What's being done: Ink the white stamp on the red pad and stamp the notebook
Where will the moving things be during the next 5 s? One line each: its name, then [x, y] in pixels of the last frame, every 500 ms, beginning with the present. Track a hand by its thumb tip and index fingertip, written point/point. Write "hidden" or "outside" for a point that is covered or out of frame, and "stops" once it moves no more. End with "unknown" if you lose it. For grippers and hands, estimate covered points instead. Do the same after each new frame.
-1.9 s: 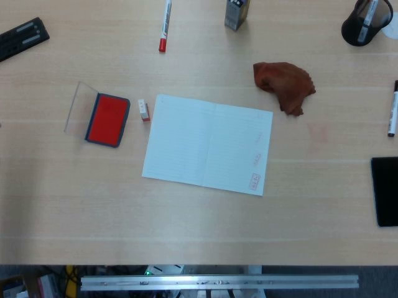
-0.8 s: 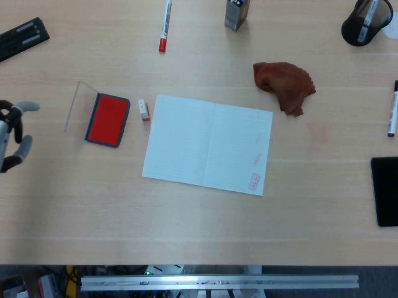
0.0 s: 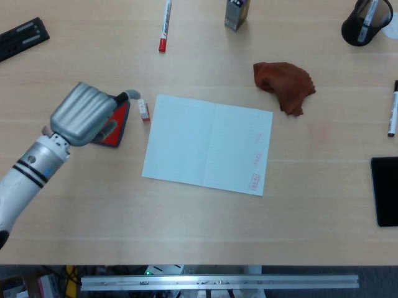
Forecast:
white stamp: [144, 110] [144, 110] [144, 110] [143, 111] [141, 113] [139, 119] [138, 122] [140, 121] stops
grey five-fingered robot hand: [114, 122]/[139, 97] [134, 117]/[158, 92] [139, 115]/[161, 91] [137, 115]/[154, 95] [134, 117]/[147, 101] [131, 120]/[142, 108] [134, 123]/[147, 110] [139, 122]/[153, 106] [137, 122]/[151, 107] [136, 123]/[148, 110] [137, 124]/[149, 112]

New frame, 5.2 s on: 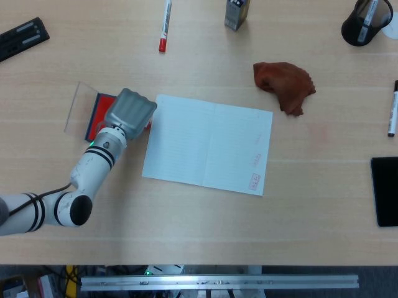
white stamp: [142, 120] [142, 120] [144, 119] [144, 119] [144, 120] [142, 120] [132, 116] [109, 109] [111, 111] stops
grey five-fingered robot hand: [138, 124]/[150, 112] [139, 122]/[149, 111] [139, 121]/[149, 110] [139, 120]/[148, 110] [139, 121]/[148, 111] [138, 120]/[147, 111] [127, 116]/[137, 107] [104, 109]/[113, 100] [106, 112]/[116, 102] stops

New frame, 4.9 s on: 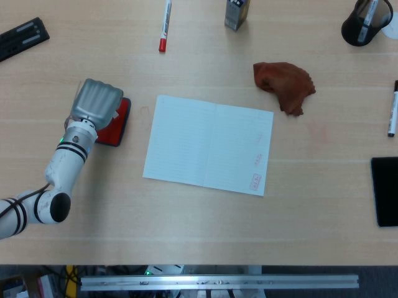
white stamp: [111, 112] [119, 109] [144, 115] [175, 139] [175, 143] [165, 144] [160, 145] [160, 145] [159, 146] [163, 158] [160, 164]
grey five-fingered robot hand: [106, 113]/[115, 104] [112, 109]/[121, 99] [138, 116]/[147, 106] [171, 141]/[182, 131] [172, 146]/[183, 136] [162, 147]/[172, 137] [157, 148]/[167, 138] [156, 148]/[167, 138] [156, 148]/[166, 139] [159, 161]/[170, 151] [157, 167]/[168, 157]

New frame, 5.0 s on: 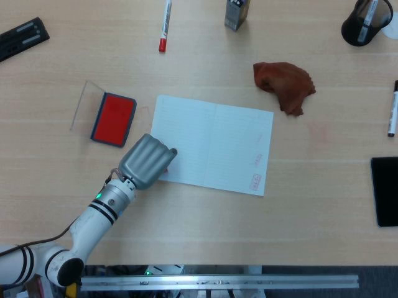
white stamp: [160, 164] [161, 166] [161, 166] [163, 149] [162, 134] [165, 130] [165, 130] [165, 130] [160, 127] [140, 140] [124, 159]
grey five-fingered robot hand: [157, 167]/[168, 157] [157, 169]/[169, 160] [157, 169]/[168, 160] [158, 152]/[169, 141] [158, 136]/[169, 126] [161, 133]/[172, 122] [162, 133]/[172, 123] [162, 133]/[172, 123] [156, 130]/[167, 120] [135, 141]/[145, 131] [119, 160]/[129, 150]

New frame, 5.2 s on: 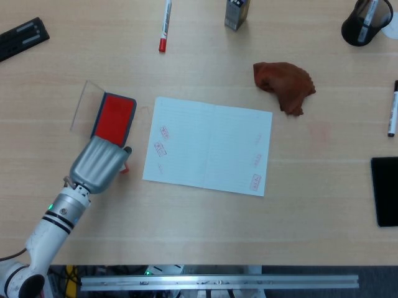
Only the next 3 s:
grey five-fingered robot hand: [116, 166]/[126, 156] [113, 165]/[123, 155] [113, 166]/[123, 156] [108, 169]/[121, 154] [101, 168]/[117, 143] [58, 134]/[66, 109] [18, 138]/[21, 115]

